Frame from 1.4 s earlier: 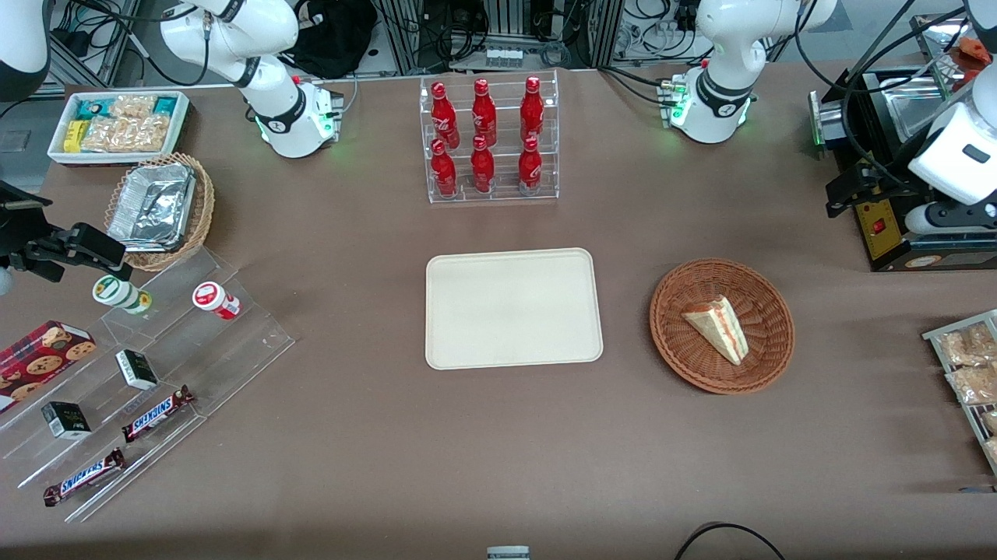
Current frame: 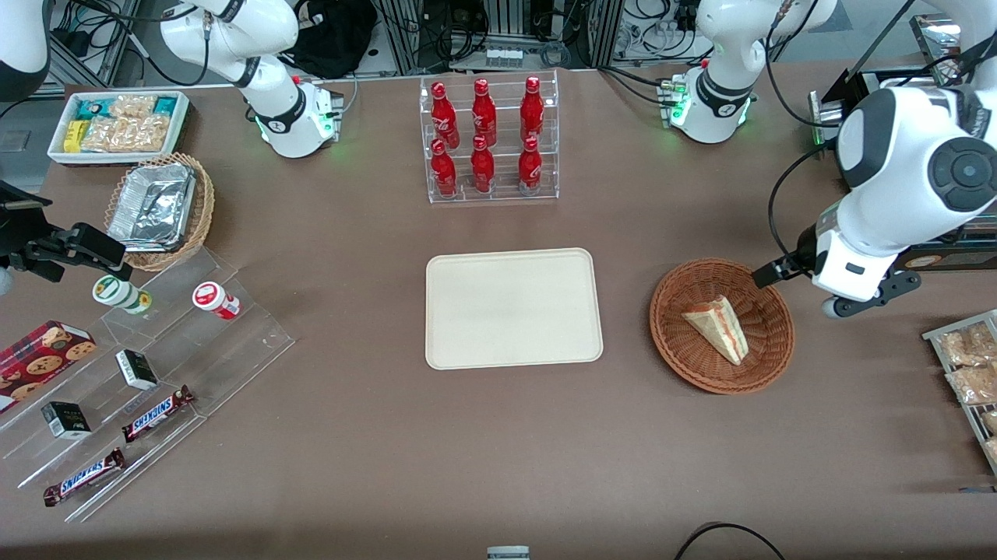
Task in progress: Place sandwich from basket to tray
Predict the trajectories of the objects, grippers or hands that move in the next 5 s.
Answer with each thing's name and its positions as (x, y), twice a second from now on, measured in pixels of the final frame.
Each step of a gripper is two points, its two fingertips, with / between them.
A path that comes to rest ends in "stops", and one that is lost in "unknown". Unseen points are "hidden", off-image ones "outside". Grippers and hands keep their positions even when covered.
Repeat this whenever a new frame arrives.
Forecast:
wrapped triangular sandwich: (718, 328) (718, 328) (718, 328) (718, 328) (718, 328) (720, 329) (731, 331) (711, 328) (638, 317) (580, 313) (537, 309)
gripper: (761, 282)/(807, 262) (737, 295)/(775, 269) (723, 305)/(759, 280) (707, 314)/(740, 291) (703, 315)/(735, 293) (706, 318)/(724, 306) (722, 322)/(728, 318) (717, 313)/(723, 309) (627, 289)/(634, 287) (567, 282)/(574, 281) (531, 293)/(537, 292)

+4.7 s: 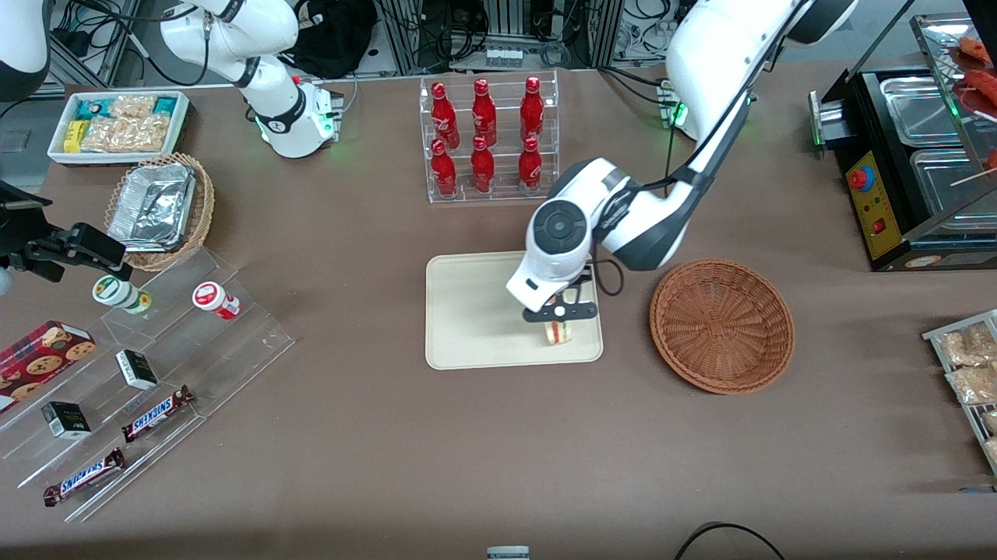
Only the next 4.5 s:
wrapped triangular sandwich: (556, 311) (524, 308) (513, 302) stops
gripper: (552, 287)/(558, 287) (522, 287)/(528, 287) (511, 279)/(518, 279) (503, 280)/(528, 280) (503, 284)/(548, 279) (581, 279)/(633, 263) (705, 261)/(763, 245) (791, 222)/(855, 217) (812, 205)/(876, 201) (821, 209)/(885, 204)

